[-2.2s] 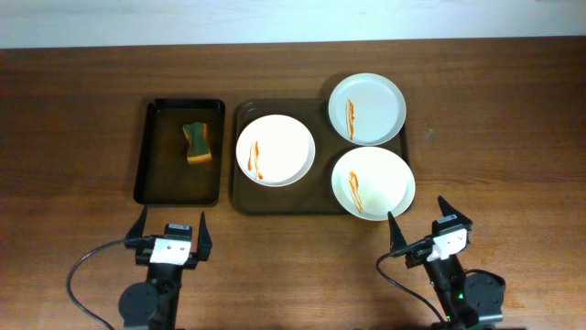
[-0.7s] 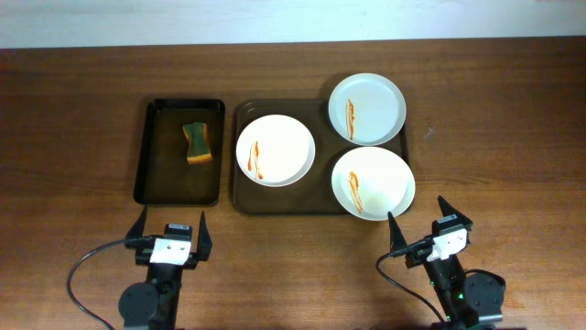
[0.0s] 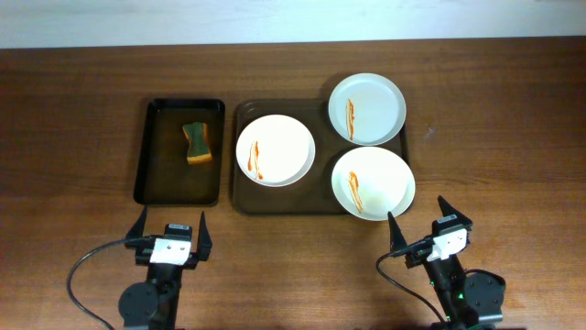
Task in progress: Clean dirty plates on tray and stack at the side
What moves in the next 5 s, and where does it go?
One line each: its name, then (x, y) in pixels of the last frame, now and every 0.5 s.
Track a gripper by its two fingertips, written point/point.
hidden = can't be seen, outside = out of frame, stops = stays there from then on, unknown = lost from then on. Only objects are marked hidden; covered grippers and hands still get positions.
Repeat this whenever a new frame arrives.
robot's left gripper: (148, 208)/(200, 213) (148, 208)/(200, 213) (148, 208)/(200, 213) (148, 208)/(200, 213) (148, 208)/(200, 213) (148, 208)/(200, 213) (148, 208)/(200, 213) (155, 205)/(206, 212) (156, 158)/(207, 166) (180, 157)/(218, 152) (178, 145)/(221, 141)
robot's right gripper: (391, 213)/(438, 198) (391, 213)/(438, 198) (391, 213)/(438, 198) (391, 213)/(438, 198) (391, 213)/(438, 198) (391, 213)/(438, 198) (391, 213)/(438, 198) (392, 212)/(440, 194) (375, 154)/(417, 137) (309, 135)/(333, 135) (306, 141)/(317, 142)

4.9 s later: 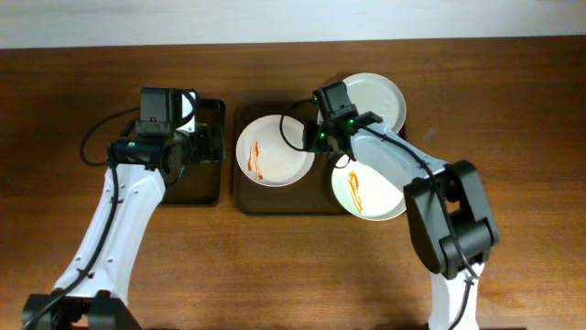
green and yellow sponge: hidden hidden hidden hidden (198, 145) (190, 125) (214, 130) (265, 158) (263, 151) (257, 160) (253, 164)
pinkish white plate: (276, 150) (286, 156) (288, 156) (289, 155) (291, 155) (290, 155) (287, 156) (286, 155) (283, 155) (278, 163) (276, 167)
robot's left gripper: (178, 144)/(219, 140) (178, 148)/(222, 144) (182, 141)/(209, 138) (187, 129)/(207, 126) (199, 143)/(199, 143) (189, 122)/(189, 122) (211, 116)/(211, 116) (271, 161)/(271, 161) (264, 152)/(264, 152) (278, 165)/(278, 165) (254, 174)/(254, 174)
robot's right gripper: (304, 139)/(317, 140) (324, 158)/(325, 158) (328, 156)/(328, 156) (328, 156)/(328, 156) (328, 156)/(328, 156) (327, 156)/(328, 156) (322, 156)/(323, 156) (322, 156)/(322, 156) (321, 157)/(321, 157) (313, 159)/(313, 159) (310, 161)/(310, 161)

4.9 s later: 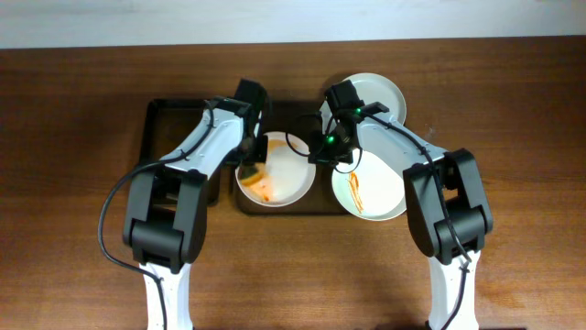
green and yellow sponge: (252, 165) (257, 159) (274, 150) (268, 150) (274, 151) (270, 145) (255, 147) (230, 100) (204, 102) stops
pinkish white plate: (276, 169) (276, 159) (277, 152) (279, 149) (279, 148) (279, 149) (278, 151) (282, 146) (300, 124) (305, 113) (381, 114)
robot's left gripper: (249, 162)/(249, 162) (258, 151)/(258, 151) (268, 149)/(268, 149) (257, 161)/(257, 161) (279, 145)/(279, 145) (263, 138)/(263, 138) (266, 151)/(266, 151) (230, 91)/(230, 91) (203, 95)/(203, 95) stops
robot's right gripper: (310, 160)/(311, 160) (310, 156)/(311, 156) (313, 153)/(313, 153) (313, 153)/(313, 153) (314, 154)/(315, 154) (314, 154)/(314, 154) (314, 155)/(314, 155) (313, 154)/(313, 154) (343, 123)/(344, 123) (339, 109)/(339, 109) (385, 121)/(385, 121)

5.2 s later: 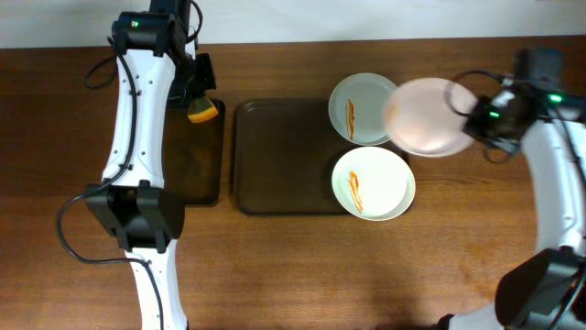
green and yellow sponge: (200, 103) (201, 103) (202, 104) (202, 104) (202, 104) (202, 103) (209, 107) (223, 119) (259, 152) (274, 159) (264, 167)
pinkish white plate: (430, 117) (447, 140) (457, 153) stops
cream white plate: (373, 183) (373, 183) (367, 190) (331, 188) (290, 172) (290, 174) (290, 168) (288, 161) (283, 157) (282, 154) (281, 160)
robot's left gripper: (201, 94)/(201, 94) (204, 94)/(204, 94) (204, 95)/(204, 95) (204, 95)/(204, 95) (204, 96)/(204, 96) (204, 94)/(204, 94) (204, 94)/(204, 94) (230, 112)/(230, 112) (266, 150)/(266, 150) (273, 144)/(273, 144) (284, 165)/(284, 165)
robot's right gripper: (480, 132)/(481, 132) (482, 168)/(496, 179) (414, 193)/(424, 196) (365, 198)/(366, 198) (320, 170)/(335, 172) (322, 165)/(331, 162) (328, 173)/(328, 174) (324, 160)/(324, 160) (319, 156)/(319, 156) stops

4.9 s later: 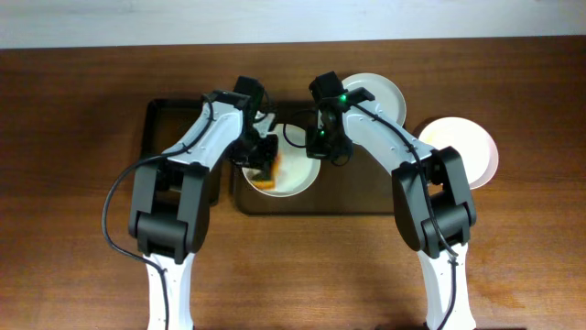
green and yellow sponge: (266, 170) (256, 159) (264, 153) (262, 154) (254, 146) (239, 101) (223, 102) stops
cream white plate: (281, 160) (278, 159) (282, 157) (281, 158) (279, 158) (286, 156) (315, 143) (324, 115) (377, 125) (458, 147) (456, 150)
pale blue plate: (367, 109) (367, 109) (367, 109) (367, 109) (367, 109) (367, 109) (367, 109) (367, 109) (367, 109) (367, 109) (345, 131)
robot's left gripper: (271, 169)/(271, 169) (251, 156)/(251, 156) (289, 136)/(289, 136) (294, 170)/(294, 170) (250, 167)/(250, 167) (233, 94)/(233, 94) (229, 94)/(229, 94) (229, 95)/(229, 95) (229, 95)/(229, 95) (229, 94)/(229, 94) (233, 100)/(233, 100)
robot's right gripper: (317, 156)/(317, 156) (316, 156)/(316, 156) (322, 157)/(322, 157) (319, 158)/(319, 158) (315, 160)/(315, 160) (308, 156)/(317, 159) (364, 138)/(364, 138) (353, 115)/(353, 115) (380, 132)/(381, 132) (489, 163)/(500, 172) (380, 138)/(391, 144)

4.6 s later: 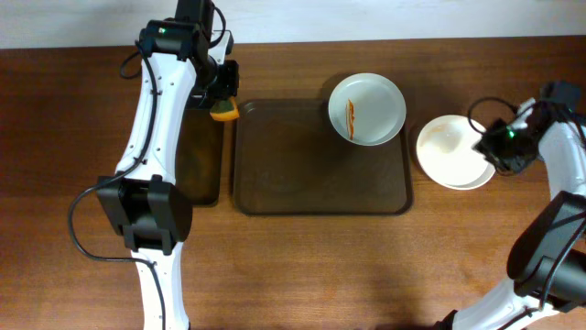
green and yellow sponge: (223, 101) (226, 103) (228, 106) (243, 113) (268, 136) (276, 151) (285, 145) (291, 144) (279, 145) (267, 147) (223, 119)
pale blue plate: (367, 109) (341, 134) (315, 159) (303, 149) (299, 143) (295, 146) (294, 145) (295, 143) (294, 145) (292, 147) (311, 137)
robot's left gripper: (229, 93)/(229, 93) (234, 100)/(234, 100) (234, 101)/(234, 101) (236, 101)/(236, 101) (279, 140)/(279, 140) (300, 141)/(300, 141) (300, 160)/(300, 160) (264, 139)/(264, 139) (309, 151)/(309, 151) (261, 150)/(261, 150) (226, 111)/(226, 111)
robot's right gripper: (475, 147)/(485, 156) (379, 141)/(389, 147) (333, 138)/(357, 138) (347, 162)/(347, 162) (332, 155)/(332, 155) (332, 155)/(332, 155) (327, 157)/(327, 157) (326, 156)/(326, 156) (329, 155)/(329, 156) (326, 157)/(327, 157) (336, 158)/(336, 158)

